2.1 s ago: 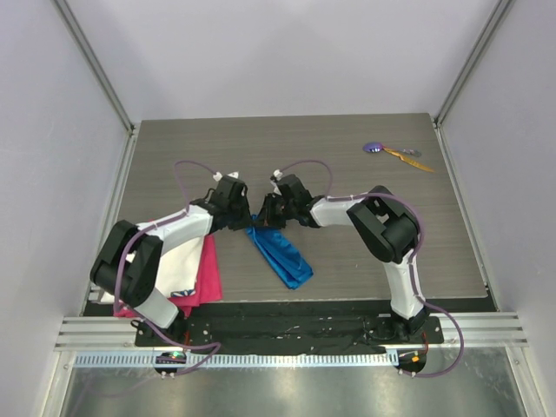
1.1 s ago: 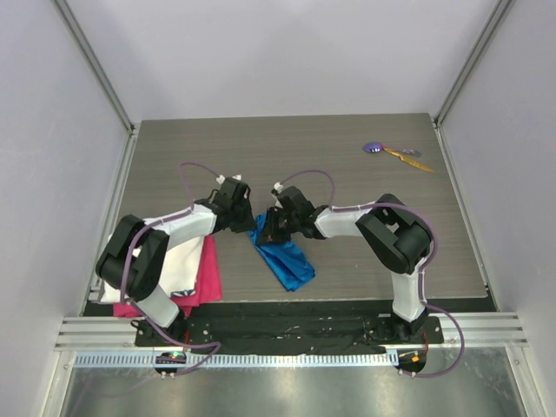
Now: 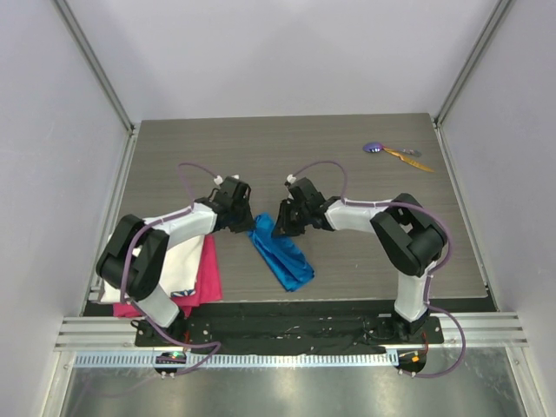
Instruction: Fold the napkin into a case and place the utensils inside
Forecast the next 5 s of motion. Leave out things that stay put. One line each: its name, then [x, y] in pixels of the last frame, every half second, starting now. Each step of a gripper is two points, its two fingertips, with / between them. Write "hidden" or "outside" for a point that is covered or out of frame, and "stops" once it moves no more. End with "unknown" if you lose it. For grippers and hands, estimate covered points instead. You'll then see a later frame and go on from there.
blue satin napkin: [281, 252] [279, 254] [277, 255] [276, 255] stops
robot's left gripper: [254, 227]/[254, 227] [248, 224]/[257, 221] [244, 230]/[250, 228] [249, 236]/[252, 234] [252, 236]/[254, 235] [251, 237]/[252, 237] [247, 238]/[249, 236] [256, 225]/[257, 224] [265, 238]/[266, 238] stops
robot's right gripper: [272, 236]/[274, 236] [266, 240]/[268, 240] [266, 241]/[274, 240] [263, 244]/[271, 241] [269, 241]/[269, 241] [261, 242]/[261, 242] [256, 244]/[260, 244] [260, 247]/[268, 246] [268, 245]/[275, 244] [278, 268]/[278, 268] [276, 280]/[276, 280]

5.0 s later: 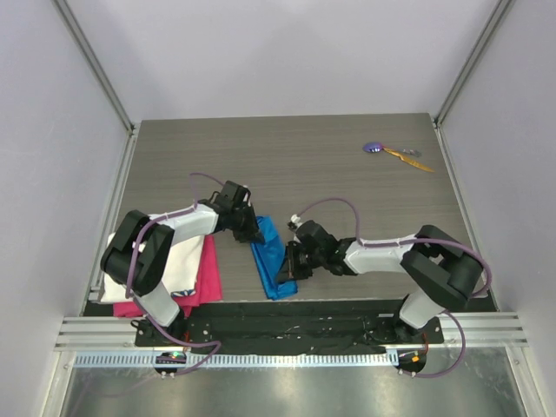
blue satin napkin: [273, 258] [271, 257] [270, 255] [268, 256] [267, 257] [268, 257] [268, 257] [268, 257] [268, 257] [268, 257] [251, 258]
robot's left gripper: [262, 240]/[263, 240] [260, 238]/[261, 238] [255, 236]/[258, 234] [221, 214]/[229, 208] [207, 221]/[215, 214] [208, 225]/[216, 218] [207, 225]/[215, 218] [207, 225]/[215, 218] [206, 225]/[214, 218] [198, 229]/[209, 220] [195, 230]/[205, 221]
robot's right gripper: [277, 279]/[277, 279] [277, 284]/[278, 284] [272, 267]/[275, 266] [262, 259]/[274, 254] [257, 264]/[269, 257] [253, 268]/[268, 259] [252, 269]/[268, 259] [251, 269]/[267, 259] [248, 266]/[265, 255] [254, 264]/[262, 259] [250, 256]/[250, 256]

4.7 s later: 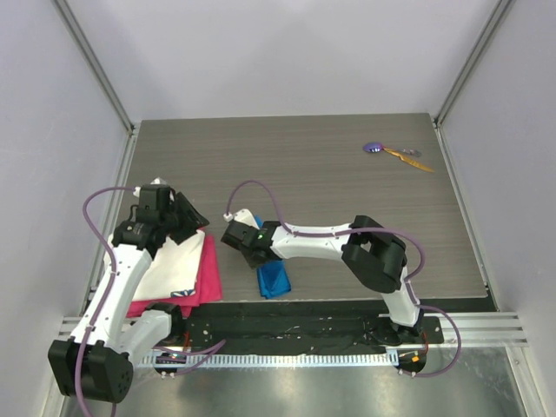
blue satin napkin: [268, 257] [244, 259] [256, 256] [276, 251] [283, 248] stops
robot's left gripper: [196, 230]/[207, 221] [194, 230]/[205, 222] [197, 225]/[206, 218] [233, 224]/[242, 219] [265, 219]/[273, 214] [264, 221]/[272, 217] [264, 206]/[279, 203] [266, 228]/[281, 227] [266, 245]/[274, 246] [251, 257]/[258, 257] [249, 252]/[258, 252]
robot's right gripper: [258, 261]/[260, 260] [244, 252]/[245, 252] [257, 255]/[257, 255] [283, 242]/[291, 247] [290, 253]/[298, 252] [304, 272]/[305, 272] [348, 163]/[367, 178] [385, 136]/[400, 153] [391, 146]/[404, 160] [392, 145]/[402, 155] [389, 144]/[393, 149]

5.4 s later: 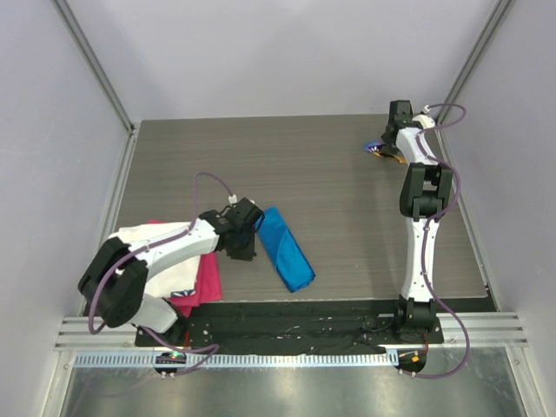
blue satin napkin: [283, 248] [285, 248] [294, 245] [300, 244] stops
iridescent metal spoon: [391, 149] [392, 149] [391, 149] [381, 149] [339, 165] [296, 180] [281, 186] [279, 189] [279, 190] [275, 192] [274, 196]
robot's left gripper: [249, 258]/[251, 258] [258, 243]/[259, 243] [275, 221]/[277, 221] [277, 199]/[291, 197] [290, 211]/[302, 205] [283, 218]/[288, 212] [274, 214]/[285, 210] [286, 219]/[294, 214] [287, 215]/[294, 212] [282, 220]/[290, 217] [274, 222]/[287, 216]
robot's right gripper: [388, 145]/[391, 150] [388, 146]/[390, 149] [386, 148]/[387, 150] [379, 148]/[379, 149] [316, 170]/[316, 171] [286, 193]/[286, 193] [281, 190]/[281, 190] [276, 190]/[275, 191] [278, 186]/[279, 186] [270, 184]/[282, 183] [266, 193]/[267, 193]

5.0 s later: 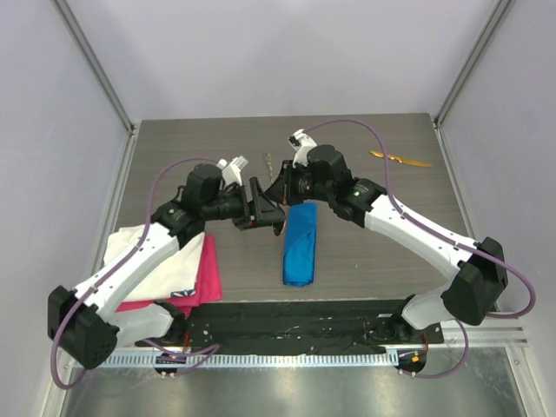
iridescent metal spoon: [274, 196] [275, 211] [272, 219] [270, 218] [269, 223] [268, 227] [274, 231] [291, 248] [308, 271] [309, 269] [309, 267]
robot's left gripper: [272, 222]/[284, 216] [253, 204]/[259, 195] [263, 182]/[263, 182] [263, 186]/[263, 186] [266, 188]/[266, 188] [266, 191]/[266, 191] [273, 193]/[273, 193] [268, 196]/[275, 192] [300, 203]/[300, 202] [305, 198]/[306, 198] [303, 204]/[304, 204]
robot's right gripper: [266, 193]/[267, 193] [262, 211]/[262, 211] [258, 220]/[259, 220] [278, 237]/[285, 237] [279, 243]/[285, 244] [276, 248]/[281, 249] [275, 251]/[275, 251] [297, 271]/[297, 271] [314, 286]/[314, 286] stops

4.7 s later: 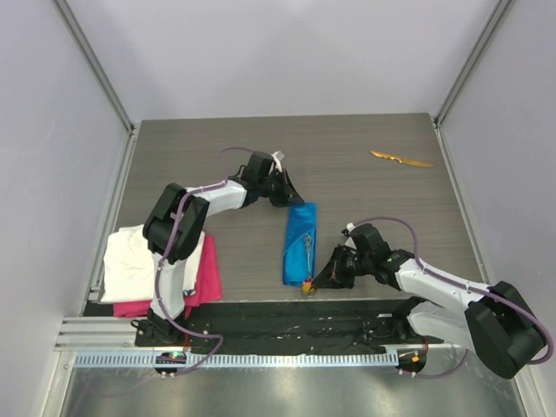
iridescent metal spoon: [308, 267] [309, 267] [310, 267] [310, 268] [309, 265] [308, 263] [306, 262] [304, 251] [300, 244] [295, 244] [296, 243]
robot's left gripper: [303, 203]/[304, 202] [303, 204]/[304, 204] [305, 203]/[305, 203] [304, 203]/[305, 203] [302, 208]/[302, 208] [301, 211]/[301, 211] [301, 212]/[301, 212] [300, 213]/[301, 213] [297, 210]/[298, 210] stops
robot's right gripper: [314, 284]/[314, 284] [315, 282]/[315, 282] [316, 284]/[316, 284] [316, 285]/[316, 285] [313, 277]/[313, 277] [314, 281]/[314, 281] [311, 278]/[311, 278] [309, 267]/[309, 267] [307, 261]/[307, 261] [299, 260]/[299, 260] [295, 254]/[301, 259]

